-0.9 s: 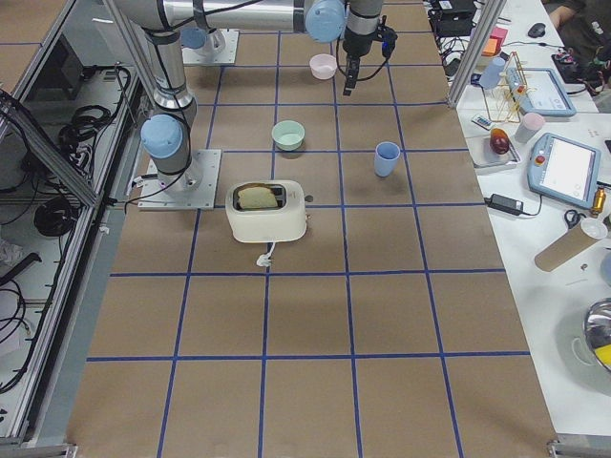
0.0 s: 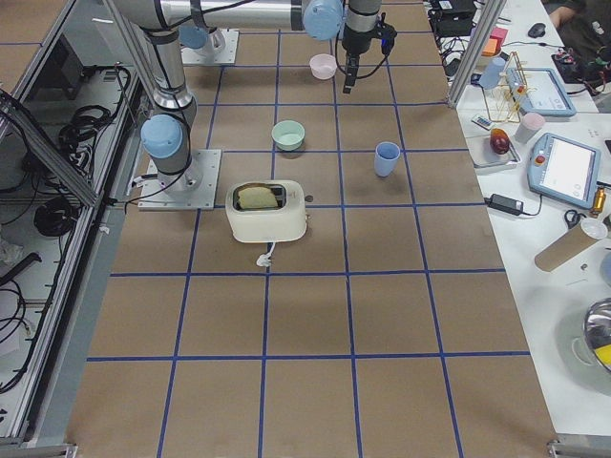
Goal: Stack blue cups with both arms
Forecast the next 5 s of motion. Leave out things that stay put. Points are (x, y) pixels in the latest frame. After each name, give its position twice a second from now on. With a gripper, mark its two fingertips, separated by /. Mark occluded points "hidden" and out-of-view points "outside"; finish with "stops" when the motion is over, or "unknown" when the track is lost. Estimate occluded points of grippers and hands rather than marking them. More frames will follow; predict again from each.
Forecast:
light blue cup: (387, 159) (387, 159) (387, 159) (387, 159) (387, 159) (384, 160) (383, 160) (383, 159) (382, 152) (377, 132) (366, 108)
light blue cup: hidden hidden hidden hidden (342, 23) (358, 30) hidden hidden hidden (322, 90) (322, 90)
right gripper: (347, 93)/(347, 88) (347, 94)/(347, 89) (352, 103)/(353, 98) (373, 131)/(372, 124) (393, 158)/(391, 151) (391, 172)/(389, 162) (389, 171)/(388, 162) (388, 168)/(387, 160) (385, 160)/(385, 152) (381, 138)/(381, 130) (368, 113)/(369, 106)
left gripper: outside outside outside outside (344, 22)/(344, 16) (361, 29)/(361, 24) (353, 49)/(353, 44) (340, 71)/(340, 65) (329, 87)/(330, 81) (326, 88)/(327, 82) outside

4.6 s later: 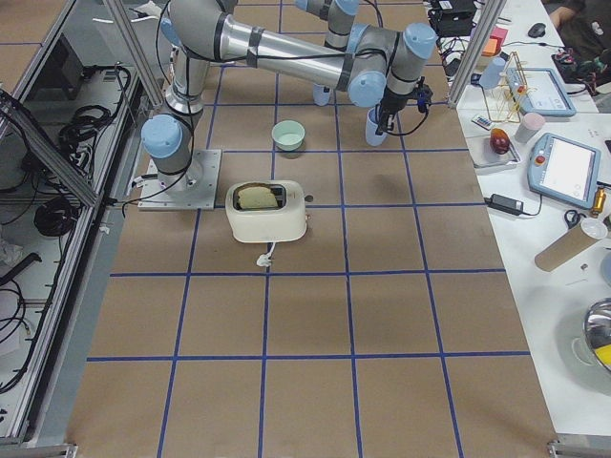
light blue cup: (376, 129) (364, 105) (352, 81) (341, 68) (333, 69) (324, 70) (320, 75) stops
right gripper: (380, 135)/(380, 127) (366, 110)/(367, 103) (352, 85)/(353, 79) (341, 71)/(342, 65) (333, 71)/(334, 65) (324, 71)/(326, 65) (323, 72)/(325, 66) (329, 77)/(331, 70) (337, 84)/(338, 78) (344, 91)/(345, 86) (347, 94)/(348, 89)

